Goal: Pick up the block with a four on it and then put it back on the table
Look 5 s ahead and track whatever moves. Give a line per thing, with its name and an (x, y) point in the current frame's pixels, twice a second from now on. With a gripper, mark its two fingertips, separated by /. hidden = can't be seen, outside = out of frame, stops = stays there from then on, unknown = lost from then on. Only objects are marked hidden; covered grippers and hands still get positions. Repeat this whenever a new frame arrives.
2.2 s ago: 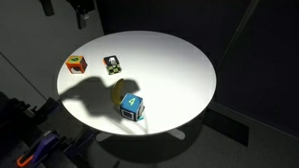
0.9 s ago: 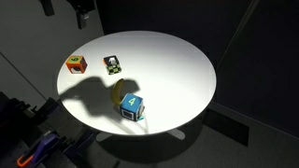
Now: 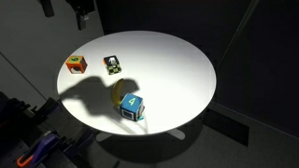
gripper: (80, 30)/(51, 18) (93, 24)/(65, 16) (102, 21)/(76, 17) (105, 23)/(80, 20) (111, 27)/(85, 22) (115, 29)/(90, 22) (115, 30)/(90, 22) (115, 30)/(90, 22) (118, 44)/(94, 35) (128, 63)/(106, 53) (141, 68)/(120, 58)

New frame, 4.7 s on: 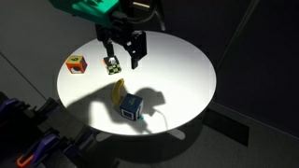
gripper: (133, 68)/(111, 57) (147, 65)/(125, 57) (143, 74)/(123, 65) (143, 83)/(123, 73) (141, 91)/(123, 81) (141, 97)/(123, 87) (142, 101)/(124, 92) (142, 102)/(124, 92) (146, 99)/(128, 90) (146, 99)/(128, 90) (144, 103)/(127, 94)

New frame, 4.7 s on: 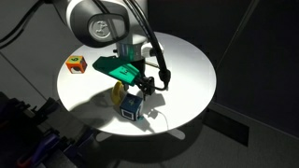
gripper: (145, 99)/(127, 90) (145, 107)/(128, 97) (147, 108)/(131, 100) (146, 105)/(129, 98) (143, 104)/(127, 97) (139, 105)/(123, 98) (132, 112)/(114, 104) (134, 111)/(116, 103) (134, 111)/(116, 103) (139, 108)/(121, 101) (137, 108)/(119, 101)

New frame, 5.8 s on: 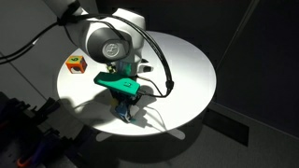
blue block with number four: (126, 110) (125, 110) (129, 106) (131, 100) (131, 95) (131, 94) (130, 94) (133, 100) (139, 109) (144, 118) (146, 121)
gripper: (128, 110)/(121, 107) (125, 110)/(122, 108) (128, 105)/(125, 103) (131, 98)/(127, 97) (130, 92)/(127, 91) (129, 91)/(126, 90) (132, 92)/(123, 89) (132, 92)/(123, 89) (133, 93)/(122, 89) (128, 91)/(128, 91) (131, 92)/(125, 90)

